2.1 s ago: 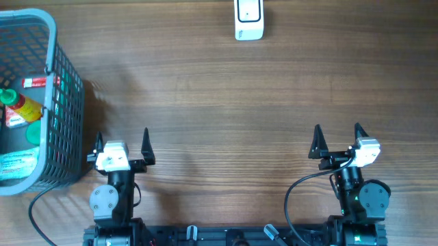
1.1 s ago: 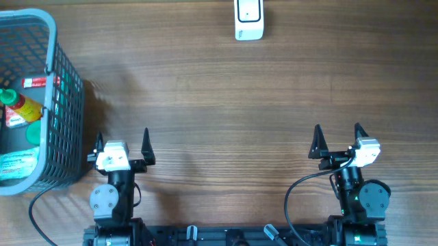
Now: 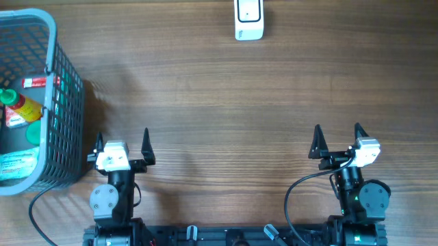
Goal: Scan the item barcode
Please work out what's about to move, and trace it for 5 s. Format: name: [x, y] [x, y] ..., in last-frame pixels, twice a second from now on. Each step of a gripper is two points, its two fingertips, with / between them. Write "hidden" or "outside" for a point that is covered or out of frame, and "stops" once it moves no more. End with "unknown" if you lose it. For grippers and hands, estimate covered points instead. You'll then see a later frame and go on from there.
robot's left gripper: [104, 133]/[142, 130] [104, 133]/[142, 130] [119, 128]/[155, 131] [94, 99]/[135, 99] [113, 67]/[148, 61] [9, 65]/[22, 27] [18, 124]/[20, 85] [39, 149]/[33, 116] [48, 153]/[41, 122] [48, 151]/[40, 120] [55, 153]/[49, 127]

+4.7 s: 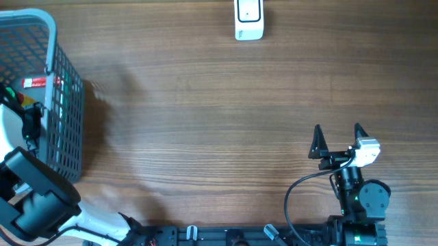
green-lidded jar: hidden hidden hidden hidden hidden [174, 83] hidden hidden hidden [231, 113] [231, 113]
robot's left gripper: [50, 152]/[42, 121] [56, 152]/[51, 130] [56, 154]/[53, 135] [4, 129]/outside [80, 84]/[80, 59] [197, 104]/[210, 87] [217, 129]/[224, 111] [235, 128]/[240, 100] [241, 113]/[249, 80] [100, 57]/[111, 12] outside

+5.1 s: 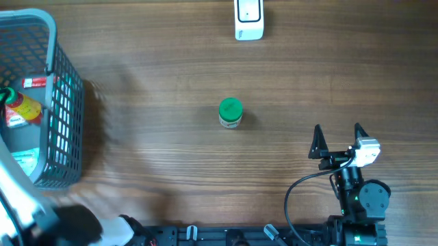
red sauce bottle with yellow label: [23, 105] [24, 106] [26, 106] [27, 106] [25, 106] [5, 76] [58, 75] [130, 84] [186, 94] [207, 101] [209, 100]
robot's left gripper: outside [4, 102]/outside [11, 111]/[3, 75] [17, 110]/[14, 91] [17, 111]/[16, 100] outside [49, 59]/[49, 46] [133, 77]/[141, 70] [183, 86]/[192, 85] [204, 91]/[217, 93] [186, 74]/[222, 81]

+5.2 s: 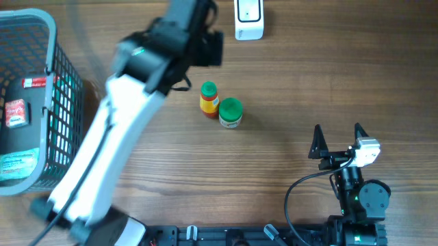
robot's left gripper: [168, 39]/[211, 43] outside/[20, 32] [7, 134]/[5, 96] [25, 132]/[21, 99] [23, 131]/[19, 99] [18, 127]/[13, 100] [20, 121]/[19, 113] [19, 121]/[19, 121] [5, 119]/[5, 119] outside [98, 71]/[98, 71]

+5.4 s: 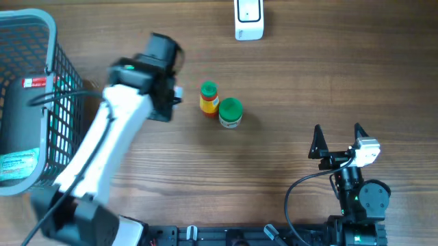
small red tissue pack: [172, 96] [191, 121] [199, 131] stops
teal wipes packet: [18, 164] [18, 164] [18, 164] [18, 164] [18, 164] [18, 164] [18, 164] [18, 164] [18, 164] hidden [16, 49]
robot's left gripper: [164, 104]/[164, 104] [190, 128]/[190, 123] [183, 135]/[188, 104] [57, 86]/[56, 39] [1, 146]/outside [34, 155]/[31, 129] [33, 161]/[31, 135] [28, 166]/[28, 144] [30, 165]/[30, 165] outside [38, 49]/[38, 49]

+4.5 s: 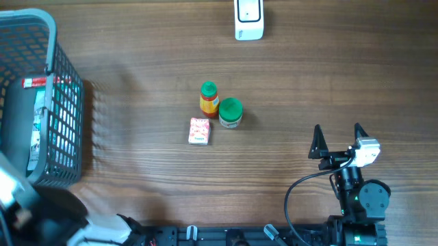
teal wipes packet: hidden [16, 49] [142, 70] [267, 92] [265, 103] [259, 113] stops
robot's left gripper: outside [38, 49]/[38, 49] [225, 49]/[225, 49] [265, 95]/[265, 96] [266, 107]/[266, 107] [255, 113]/[268, 110] [251, 109]/[276, 104] [173, 30]/[213, 6] outside/[7, 34] outside [26, 140]/[50, 115]

